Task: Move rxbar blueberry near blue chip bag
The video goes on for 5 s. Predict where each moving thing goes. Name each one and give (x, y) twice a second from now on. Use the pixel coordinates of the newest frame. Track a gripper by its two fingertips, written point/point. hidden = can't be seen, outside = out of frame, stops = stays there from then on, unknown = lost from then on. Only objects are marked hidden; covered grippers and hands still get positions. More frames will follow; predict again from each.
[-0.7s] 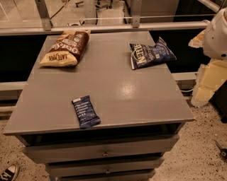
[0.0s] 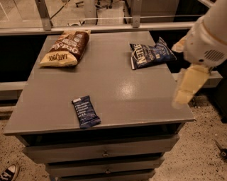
small dark blue RXBAR snack bar: (86, 112) (86, 112) (86, 112) (85, 114) (85, 116) (84, 117) (83, 118) (87, 112) (95, 90) (102, 69) (107, 67)
white robot gripper with yellow fingers: (177, 106)/(173, 49) (136, 118)/(138, 64) (95, 130)/(103, 80) (86, 128)/(94, 89) (77, 126)/(86, 99) (72, 125)/(79, 107) (72, 124)/(77, 113) (74, 116)/(78, 107) (83, 91)/(85, 85) (93, 69)/(92, 64) (98, 67)/(97, 63)

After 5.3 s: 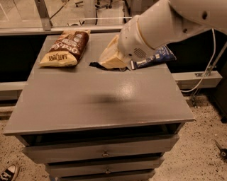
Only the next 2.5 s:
small dark blue RXBAR snack bar: (110, 66) (127, 69) (137, 73) (143, 73) (148, 72) (151, 71)
white robot gripper with yellow fingers: (101, 66)/(100, 62) (120, 69)/(118, 65) (132, 74)/(130, 69) (139, 75)/(137, 71) (149, 76)/(144, 63) (156, 78)/(149, 55)

